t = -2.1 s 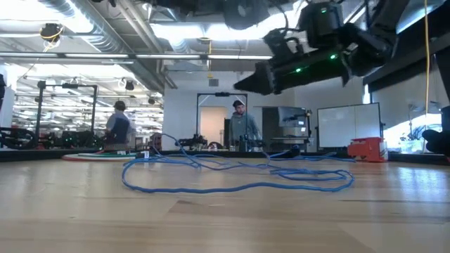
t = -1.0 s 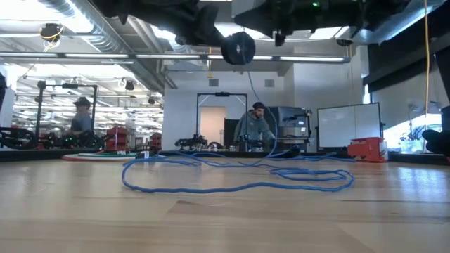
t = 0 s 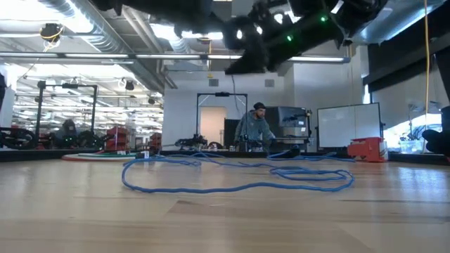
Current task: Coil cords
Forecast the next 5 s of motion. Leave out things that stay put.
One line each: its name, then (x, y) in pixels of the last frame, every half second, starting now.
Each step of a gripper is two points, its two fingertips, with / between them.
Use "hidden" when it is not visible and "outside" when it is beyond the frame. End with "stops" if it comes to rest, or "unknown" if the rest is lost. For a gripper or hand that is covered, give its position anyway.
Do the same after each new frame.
black spool: (238, 33) (238, 31) (237, 30) (237, 29) (236, 29) (225, 46) (230, 56) (236, 51) (236, 34) (232, 33) (230, 36)
robot's left gripper: (230, 27)/(230, 27) (228, 25)/(228, 25) (228, 25)/(228, 25) (228, 27)/(228, 27) (228, 26)/(228, 26) (216, 41)/(216, 41) (221, 54)/(221, 54) (228, 46)/(228, 46) (227, 27)/(227, 27) (223, 29)/(223, 29) (223, 30)/(223, 30)
robot's right gripper: (227, 76)/(227, 76) (260, 82)/(264, 81) (246, 107)/(249, 105) (232, 118)/(234, 116) (241, 110)/(241, 109) (269, 69)/(269, 69) (250, 41)/(250, 41) (223, 54)/(223, 54) (235, 81)/(235, 81) (262, 85)/(265, 83) (259, 115)/(262, 115)

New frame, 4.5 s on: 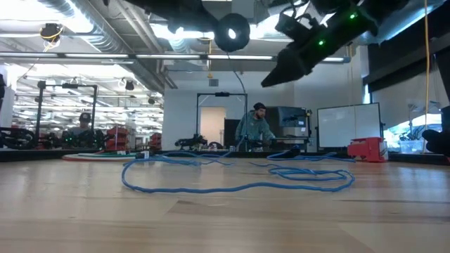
black spool: (232, 33) (230, 36) (228, 39) (226, 42) (224, 43) (221, 54) (230, 69) (240, 74) (244, 62) (248, 51) (246, 45)
robot's left gripper: (223, 29)/(223, 29) (223, 30)/(223, 30) (223, 31)/(223, 31) (218, 37)/(218, 37) (212, 42)/(212, 42) (210, 49)/(210, 49) (221, 64)/(221, 64) (233, 66)/(233, 66) (243, 54)/(243, 54) (239, 48)/(239, 48) (236, 42)/(236, 42)
robot's right gripper: (262, 85)/(265, 83) (259, 115)/(262, 115) (235, 133)/(239, 132) (248, 120)/(248, 120) (272, 85)/(272, 85) (271, 52)/(271, 52) (254, 31)/(254, 31) (232, 44)/(232, 44) (238, 82)/(239, 82) (253, 102)/(253, 102) (275, 105)/(274, 103)

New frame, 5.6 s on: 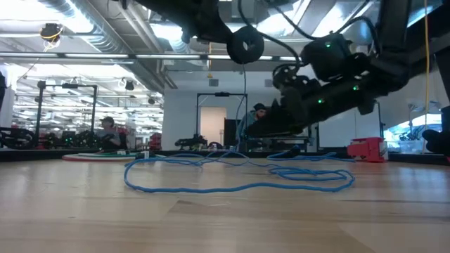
black spool: (245, 45) (244, 46) (242, 52) (239, 64) (244, 70) (250, 77) (254, 72) (258, 61) (262, 44) (261, 44) (262, 40)
robot's left gripper: (236, 41)/(236, 41) (236, 42)/(236, 42) (232, 39)/(232, 39) (226, 66)/(226, 66) (228, 73)/(228, 73) (237, 70)/(237, 70) (247, 69)/(247, 69) (251, 59)/(251, 59) (252, 42)/(252, 42) (251, 40)/(251, 40) (253, 33)/(253, 33)
robot's right gripper: (244, 132)/(247, 135) (231, 124)/(233, 127) (254, 123)/(254, 123) (269, 69)/(269, 69) (265, 55)/(265, 55) (257, 38)/(257, 38) (244, 54)/(244, 54) (251, 79)/(251, 79) (257, 89)/(260, 90) (261, 94)/(263, 96) (213, 103)/(219, 102)

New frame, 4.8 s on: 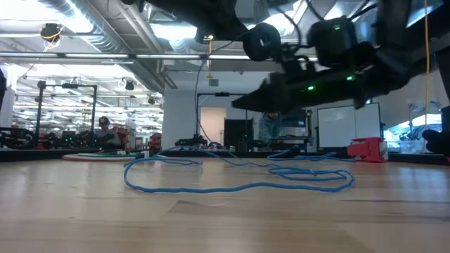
black spool: (262, 41) (262, 37) (260, 36) (249, 53) (242, 61) (254, 36) (252, 47) (246, 67) (242, 76) (241, 68) (239, 59)
blue cord: (236, 162) (236, 162) (237, 162) (242, 163) (246, 164) stops
robot's left gripper: (252, 37)/(252, 37) (253, 26)/(253, 26) (252, 28)/(252, 28) (250, 26)/(250, 26) (231, 58)/(231, 58) (250, 23)/(250, 23) (231, 56)/(231, 56) (235, 73)/(235, 73) (236, 65)/(236, 65) (236, 42)/(236, 42) (233, 46)/(233, 46)
robot's right gripper: (232, 104)/(237, 105) (204, 120)/(211, 117) (208, 122)/(209, 122) (269, 120)/(269, 120) (287, 100)/(287, 100) (284, 119)/(284, 119) (283, 94)/(283, 95) (271, 59)/(271, 59) (270, 78)/(270, 78) (282, 100)/(282, 100) (281, 93)/(282, 93)

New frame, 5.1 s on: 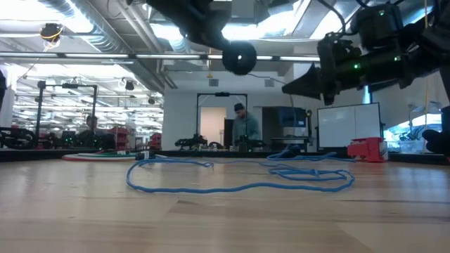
black spool: (239, 58) (239, 60) (239, 63) (238, 66) (247, 72) (253, 67) (251, 57) (249, 60) (248, 58) stops
robot's left gripper: (231, 50)/(231, 50) (232, 56)/(232, 56) (231, 58)/(231, 58) (231, 58)/(231, 58) (235, 69)/(235, 69) (242, 69)/(242, 69) (242, 49)/(242, 49) stops
robot's right gripper: (282, 90)/(282, 90) (284, 89)/(284, 89) (284, 89)/(284, 89) (280, 79)/(280, 79) (268, 58)/(268, 58) (239, 76)/(239, 77) (249, 104)/(250, 104) (250, 109)/(251, 109) (251, 108)/(255, 106) (278, 107)/(278, 106) (252, 131)/(256, 129)

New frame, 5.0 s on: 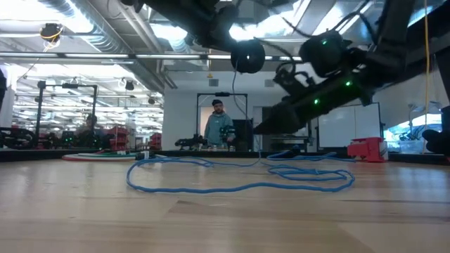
black spool: (247, 56) (247, 58) (246, 59) (245, 75) (248, 79) (249, 71) (250, 61) (249, 58) stops
robot's left gripper: (239, 50)/(239, 50) (239, 52)/(239, 52) (239, 51)/(239, 51) (234, 65)/(234, 65) (238, 75)/(238, 75) (249, 64)/(249, 64) (248, 50)/(248, 50) (240, 50)/(240, 50) stops
robot's right gripper: (252, 131)/(256, 129) (257, 138)/(257, 138) (280, 114)/(280, 114) (277, 80)/(277, 80) (263, 45)/(263, 45) (238, 56)/(238, 56) (243, 94)/(243, 94) (257, 111)/(258, 111) (284, 110)/(285, 110) (260, 131)/(264, 131) (256, 130)/(256, 130)

